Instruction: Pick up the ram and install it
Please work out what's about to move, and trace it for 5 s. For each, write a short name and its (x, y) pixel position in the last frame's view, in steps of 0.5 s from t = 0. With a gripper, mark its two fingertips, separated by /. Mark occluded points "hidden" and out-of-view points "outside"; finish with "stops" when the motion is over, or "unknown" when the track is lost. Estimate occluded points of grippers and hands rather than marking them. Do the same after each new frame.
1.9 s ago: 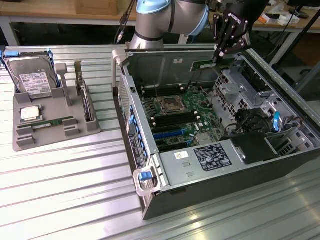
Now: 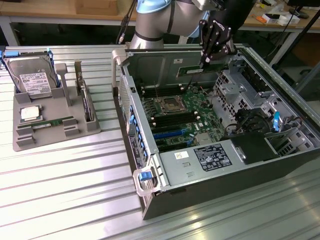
green RAM stick: (201, 70) (200, 72) (199, 74) (198, 75) (198, 77) (197, 79) (196, 81) (195, 82) (195, 84) (194, 85) (194, 86)
gripper: (203, 66)/(203, 67) (202, 67)/(203, 68) (201, 69)/(202, 70) (201, 71)/(201, 72) (200, 73)/(200, 74) (199, 75)/(199, 76) (198, 77)/(199, 77) (198, 78)/(198, 79) (197, 80)/(198, 80) (197, 81)/(197, 81) (196, 82)/(197, 83)

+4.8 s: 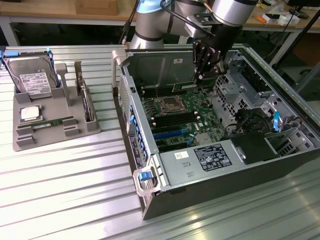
green RAM stick: (194, 86) (194, 87) (193, 88) (193, 89) (193, 89) (192, 90) (192, 91) (191, 92) (191, 93) stops
gripper: (196, 82)/(197, 82) (196, 83)/(196, 84) (195, 84)/(196, 85) (195, 85)/(195, 86) (195, 86)/(195, 87) (194, 87)/(195, 88) (194, 88)/(194, 88) (194, 89)/(194, 89) (193, 90)/(194, 90) stops

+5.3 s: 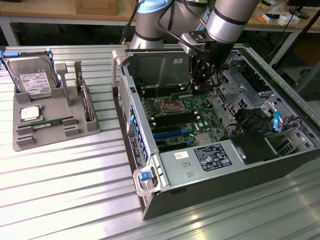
green RAM stick: (190, 95) (190, 96) (190, 97) (190, 97) (189, 98) (189, 99) (188, 100) (188, 101) (188, 101) stops
gripper: (193, 92)/(193, 92) (192, 93)/(193, 93) (192, 93)/(192, 94) (192, 94)/(192, 95) (191, 95)/(191, 96) (191, 96)/(191, 97) (191, 97)/(191, 97) (190, 98)/(190, 98) (190, 99)/(190, 99) stops

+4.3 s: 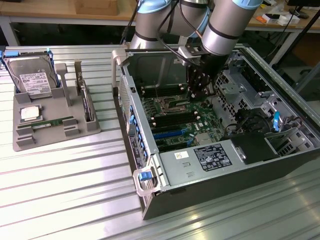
green RAM stick: (187, 102) (187, 103) (187, 104) (186, 105) (186, 106) (183, 106) (181, 107) (181, 109) (180, 112) (179, 115) (178, 116)
gripper: (190, 99)/(190, 100) (189, 100)/(190, 100) (189, 101)/(189, 101) (189, 102)/(189, 102) (188, 102)/(189, 103) (188, 103)/(188, 103) (182, 104)/(183, 104) (182, 107)/(182, 107) (183, 110)/(183, 111) (183, 112)/(183, 112) (181, 114)/(182, 114)

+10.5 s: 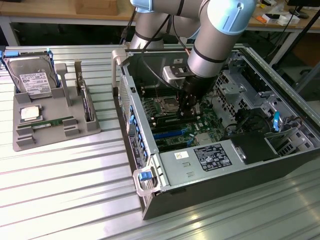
gripper: (180, 116)/(180, 117) (179, 117)/(180, 117) (180, 112)/(181, 115) (181, 109)/(182, 112) (181, 109)/(182, 112) (183, 109)/(184, 112) (199, 107)/(200, 109) (212, 106)/(212, 107) (215, 101)/(215, 101) (215, 102)/(215, 102) (203, 107)/(203, 107)

